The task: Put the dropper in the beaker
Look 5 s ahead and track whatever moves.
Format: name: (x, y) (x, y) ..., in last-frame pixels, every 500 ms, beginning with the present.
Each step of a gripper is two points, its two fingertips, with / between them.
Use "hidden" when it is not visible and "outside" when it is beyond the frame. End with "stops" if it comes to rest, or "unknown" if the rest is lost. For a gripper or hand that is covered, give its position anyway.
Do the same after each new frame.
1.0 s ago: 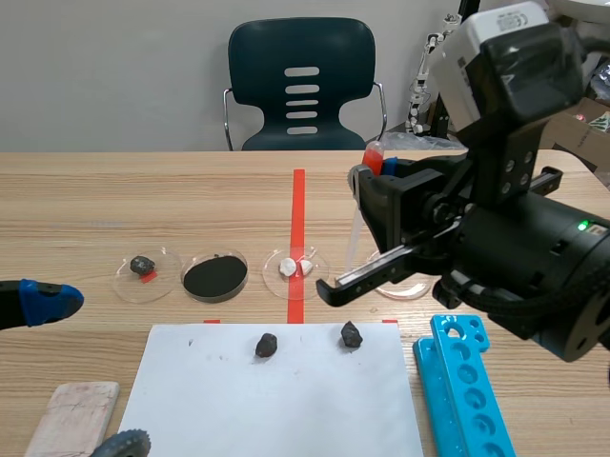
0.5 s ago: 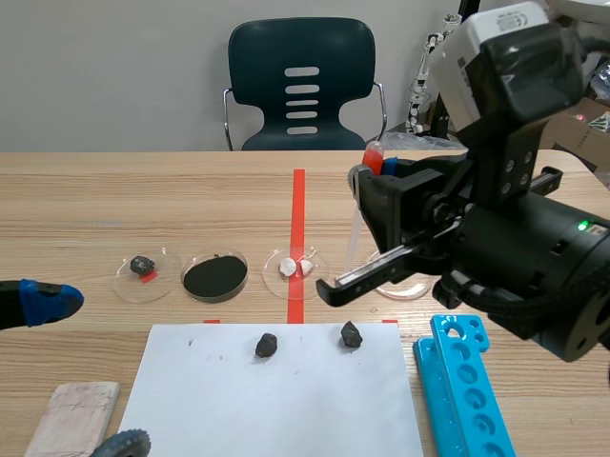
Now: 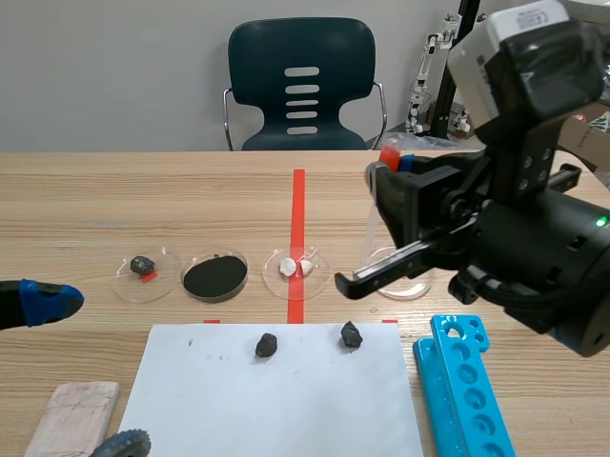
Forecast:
clear plastic dropper with red tape: (377, 195) (459, 188) (540, 181) (604, 175) (598, 172) (592, 170) (572, 179) (550, 211) (548, 220) (546, 226) (558, 244)
right gripper: (376, 171)/(400, 167) outside outside outside outside outside (577, 155)/(595, 153) (553, 189)/(572, 188) (552, 197)/(571, 195) (546, 199)/(578, 197) (518, 202)/(596, 198)

